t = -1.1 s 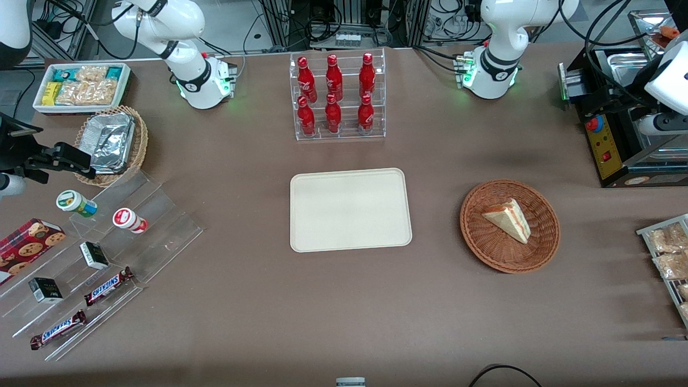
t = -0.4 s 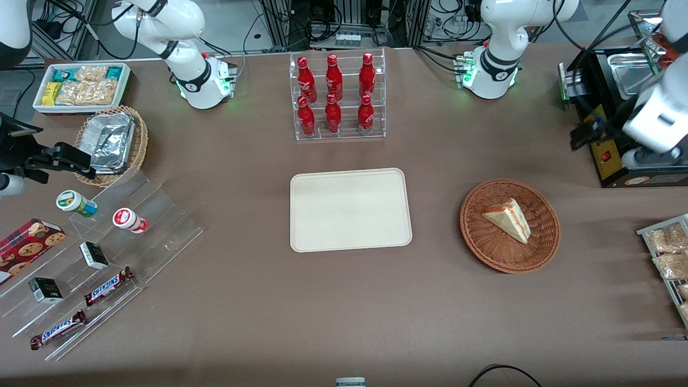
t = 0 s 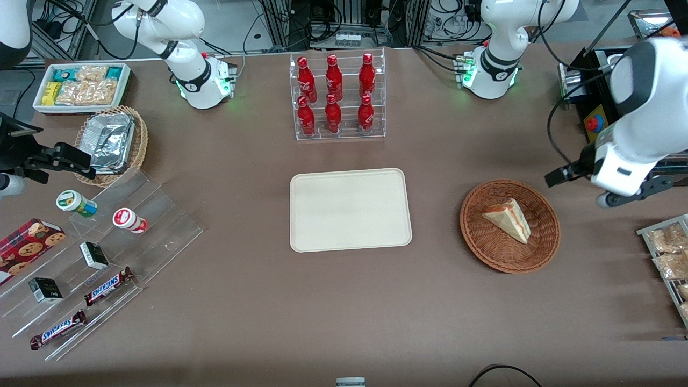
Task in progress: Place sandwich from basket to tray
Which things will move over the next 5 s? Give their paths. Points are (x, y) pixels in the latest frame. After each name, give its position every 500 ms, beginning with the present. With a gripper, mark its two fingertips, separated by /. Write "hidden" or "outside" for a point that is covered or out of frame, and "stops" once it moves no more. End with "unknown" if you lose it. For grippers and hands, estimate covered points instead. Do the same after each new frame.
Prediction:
triangular sandwich: (509, 219) (509, 219) (509, 219) (509, 220) (509, 221) (508, 212) (505, 197) (450, 201) (395, 206) (352, 209) (349, 210)
gripper: (550, 182)/(585, 170) (522, 215)/(546, 195) (510, 221)/(530, 200) (505, 220)/(523, 199) (500, 222)/(516, 202) (505, 213)/(511, 206) (503, 186)/(508, 182) (433, 179)/(439, 177) (368, 188)/(374, 187) (348, 194)/(354, 194) (347, 198)/(353, 197)

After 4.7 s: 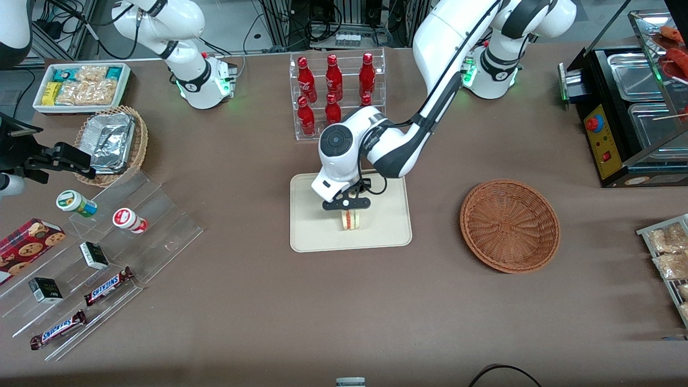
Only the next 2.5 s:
gripper: (347, 195)/(353, 194) (344, 199)/(356, 198) (343, 195)/(373, 191) (421, 169)/(459, 157) (511, 132)/(557, 124) (581, 112)/(630, 112)

